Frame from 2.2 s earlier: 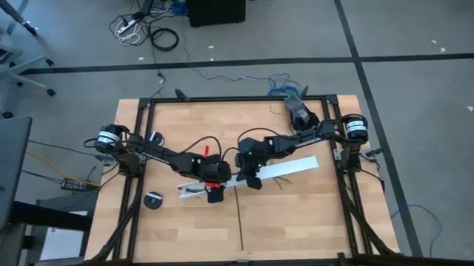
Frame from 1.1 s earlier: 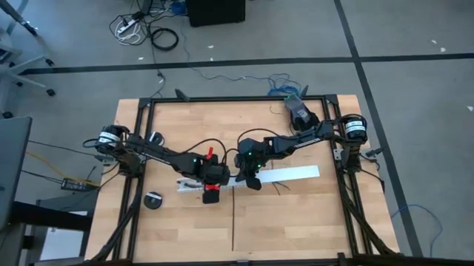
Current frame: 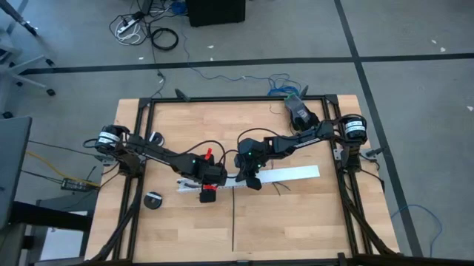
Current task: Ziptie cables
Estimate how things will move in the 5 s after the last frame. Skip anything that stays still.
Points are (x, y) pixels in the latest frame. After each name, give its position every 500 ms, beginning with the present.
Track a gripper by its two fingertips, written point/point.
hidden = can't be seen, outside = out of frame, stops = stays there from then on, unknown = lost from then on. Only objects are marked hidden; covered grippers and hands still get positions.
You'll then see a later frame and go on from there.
thin black zip tie: (273, 177) (273, 179) (273, 180) (273, 180) (273, 180) (272, 181) (272, 181) (273, 183) (275, 185) stops

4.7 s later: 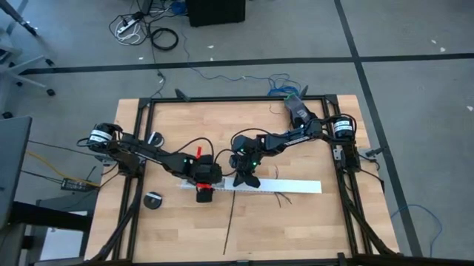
robot's right gripper: (238, 188)/(238, 188) (238, 188)/(238, 188) (238, 188)/(238, 188) (237, 188)/(237, 188) (237, 187)/(237, 187) (235, 187)/(235, 187) (235, 185)/(235, 185) (233, 186)/(233, 186) (229, 185)/(229, 185) (233, 177)/(233, 177) (247, 177)/(247, 177)

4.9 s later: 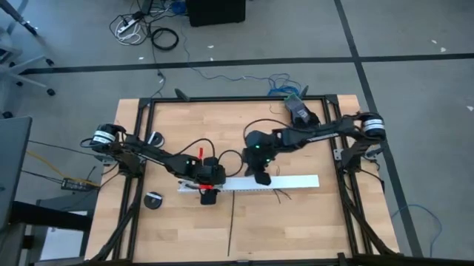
robot's left gripper: (220, 180)/(220, 191) (222, 180)/(223, 191) (223, 180)/(224, 191) (223, 180)/(223, 191) (222, 181)/(222, 194) (217, 182)/(217, 195) (217, 184)/(217, 193) (219, 183)/(219, 194) (219, 182)/(219, 194) (215, 182)/(215, 194) (207, 183)/(207, 195)
robot's right gripper: (244, 176)/(244, 176) (249, 180)/(249, 180) (252, 182)/(252, 182) (248, 185)/(248, 185) (249, 185)/(249, 185) (250, 185)/(250, 185) (251, 187)/(251, 187) (250, 187)/(250, 187) (242, 187)/(242, 187) stops

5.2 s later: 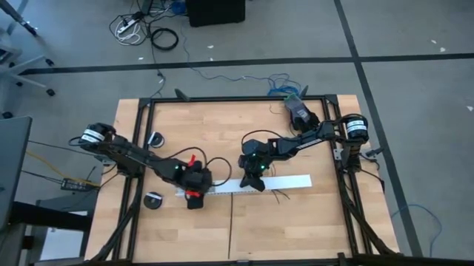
white slotted cable duct: (244, 185) (244, 185) (244, 186) (245, 186) (247, 186) (250, 185) (252, 185) stops
long black zip tie: (232, 219) (234, 219) (235, 220) (237, 220) (240, 220) (243, 219) (245, 220) stops
black cable bundle: (234, 188) (234, 189) (235, 189) (236, 190) (238, 190) (241, 189) (243, 189) (244, 190) stops
thin black zip tie: (273, 184) (274, 183) (275, 183) (276, 183) (278, 182) (281, 181) stops
robot's left gripper: (204, 183)/(205, 195) (205, 187)/(205, 198) (208, 187)/(208, 198) (211, 186)/(211, 197) (215, 183)/(217, 194) (215, 184)/(216, 195) (220, 185)/(221, 196) (222, 185)/(224, 196) stops

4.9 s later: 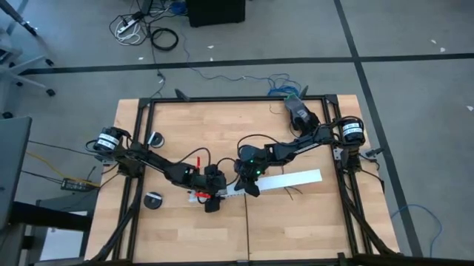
robot's left gripper: (225, 186)/(225, 199) (225, 187)/(226, 198) (226, 186)/(226, 197) (226, 186)/(226, 197) (227, 185)/(227, 197) (228, 186)/(228, 198) (228, 187)/(228, 198) (228, 187)/(228, 198) (226, 186)/(226, 198) (222, 187)/(222, 199) (215, 191)/(215, 204)
robot's right gripper: (238, 189)/(238, 189) (238, 189)/(238, 189) (236, 189)/(236, 189) (235, 187)/(235, 187) (235, 187)/(235, 187) (235, 187)/(235, 187) (234, 186)/(234, 186) (231, 189)/(231, 189) (227, 191)/(227, 191) stops

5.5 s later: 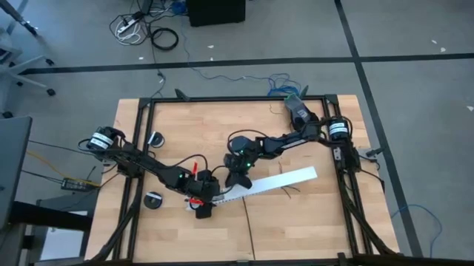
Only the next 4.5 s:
white slotted cable duct: (251, 188) (253, 187) (254, 185) (255, 183) (255, 175) (255, 175) (250, 177) stops
long black zip tie: (248, 222) (247, 221) (246, 219) (244, 216) (250, 208) stops
black cable bundle: (243, 193) (244, 192) (245, 190) (246, 188) (246, 181) (247, 181) (243, 183) stops
thin black zip tie: (281, 181) (283, 182) (283, 182) (284, 181) (283, 168) stops
robot's left gripper: (216, 193)/(216, 206) (217, 188)/(218, 201) (221, 182)/(223, 195) (219, 180)/(223, 192) (220, 176)/(225, 188) (222, 179)/(227, 191) stops
robot's right gripper: (225, 187)/(224, 185) (239, 174)/(239, 170) (258, 166)/(258, 165) (276, 168)/(276, 168) (265, 174)/(265, 174) (260, 174)/(260, 174) (258, 179)/(258, 178) (258, 178)/(258, 178) (257, 178)/(257, 178) (247, 182)/(247, 182)

